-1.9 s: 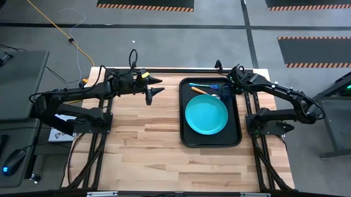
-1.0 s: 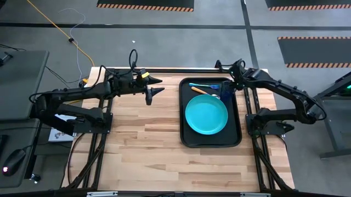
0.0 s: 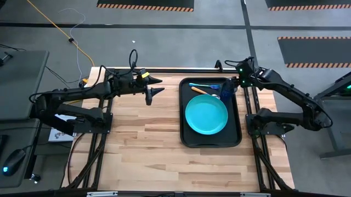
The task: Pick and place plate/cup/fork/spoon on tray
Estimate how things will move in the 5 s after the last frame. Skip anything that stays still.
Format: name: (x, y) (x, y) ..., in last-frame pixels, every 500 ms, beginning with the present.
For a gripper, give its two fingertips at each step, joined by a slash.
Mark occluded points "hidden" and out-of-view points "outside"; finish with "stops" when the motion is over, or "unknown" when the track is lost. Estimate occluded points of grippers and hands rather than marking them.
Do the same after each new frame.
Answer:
robot's left gripper: (162, 81)/(164, 88) (162, 81)/(164, 88) (163, 84)/(164, 91) (164, 89)/(164, 96) (162, 90)/(162, 95) (152, 97)/(152, 97) (148, 100)/(148, 100) (147, 102)/(147, 102) (146, 110)/(146, 110) stops
robot's right gripper: (231, 82)/(238, 82) (226, 80)/(232, 79) (207, 97)/(209, 91) (206, 101)/(208, 95) (208, 104)/(210, 98) (213, 108)/(213, 108) (220, 113)/(220, 113) (225, 112)/(225, 112) (225, 112)/(225, 112) (229, 112)/(229, 112) (226, 121)/(226, 121)

